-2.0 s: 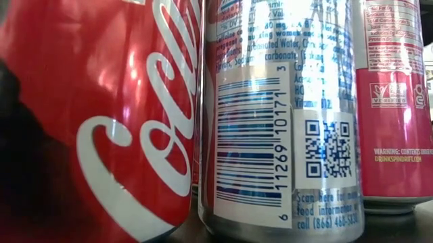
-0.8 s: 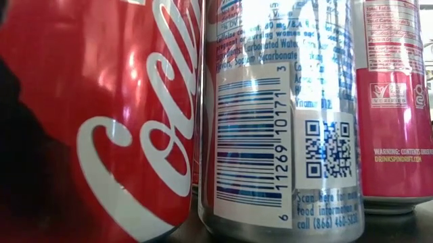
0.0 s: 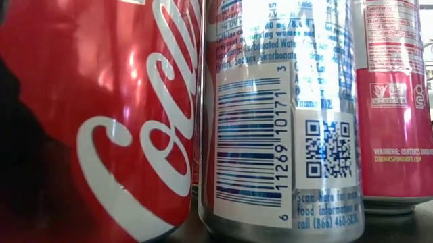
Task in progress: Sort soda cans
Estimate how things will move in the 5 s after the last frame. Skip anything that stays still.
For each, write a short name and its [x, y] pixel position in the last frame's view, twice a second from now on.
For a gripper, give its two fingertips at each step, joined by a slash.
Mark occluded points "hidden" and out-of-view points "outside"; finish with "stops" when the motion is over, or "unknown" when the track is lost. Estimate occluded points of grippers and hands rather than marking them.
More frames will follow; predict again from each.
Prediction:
black robot gripper: outside [365, 14]/[421, 41] [363, 35]/[409, 51] outside outside outside outside outside outside outside outside

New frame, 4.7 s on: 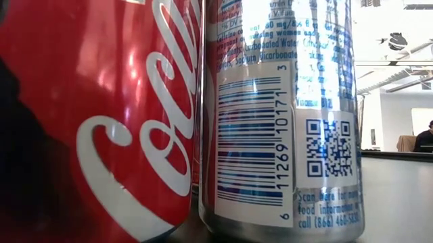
black robot gripper: outside outside outside outside outside outside outside outside [311, 44]/[392, 55] [274, 56]/[358, 65] [226, 72]/[314, 76]

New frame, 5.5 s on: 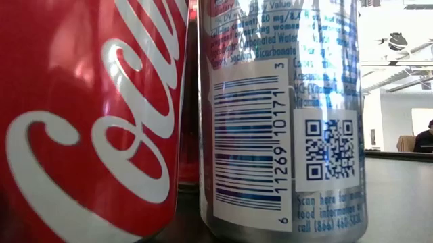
red soda can: [193, 101] [193, 101] [194, 100] [194, 101] [194, 101] [193, 106] [193, 112] [193, 117] [192, 124] [191, 122] hidden
black robot gripper: [179, 88]/[271, 88] [183, 80]/[259, 82] [186, 74]/[250, 78] [186, 74]/[248, 78] [186, 74]/[247, 78] [183, 78]/[241, 81] [179, 81]/[236, 84] [176, 84]/[230, 88] [176, 93]/[226, 94] [175, 88]/[223, 91] outside

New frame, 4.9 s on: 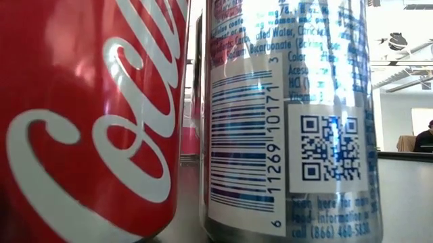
black robot gripper: outside outside outside outside outside outside outside [325, 47]/[365, 49] [321, 55]/[363, 55] [345, 70]/[383, 80] [389, 85]/[419, 113]

